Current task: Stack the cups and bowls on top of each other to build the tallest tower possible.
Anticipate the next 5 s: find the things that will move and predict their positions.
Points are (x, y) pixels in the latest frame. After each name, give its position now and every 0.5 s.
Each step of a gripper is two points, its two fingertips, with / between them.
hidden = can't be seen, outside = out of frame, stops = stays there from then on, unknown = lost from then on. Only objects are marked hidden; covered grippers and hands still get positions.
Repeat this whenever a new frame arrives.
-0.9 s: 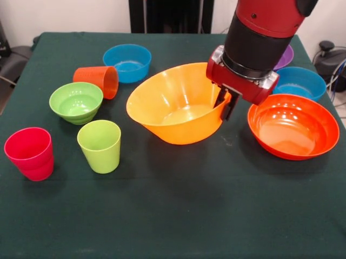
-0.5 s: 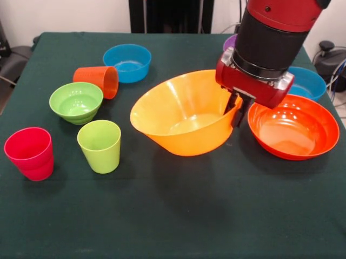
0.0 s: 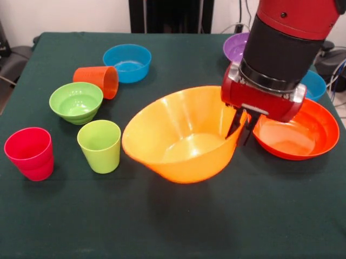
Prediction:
large orange bowl: (185, 134) (164, 159) (151, 176) (154, 180) (159, 177) (166, 179) (181, 183) (195, 187) (196, 187) (197, 183) (201, 187)
gripper: (237, 137)/(237, 137) (228, 165)/(228, 165) (206, 183)/(206, 183) (210, 185)/(210, 185) (214, 187)/(214, 187) (216, 188)/(216, 188) (233, 191)/(233, 191) (251, 194)/(251, 194) (254, 195)/(254, 195) (252, 194)/(250, 194) (266, 196)/(239, 189)

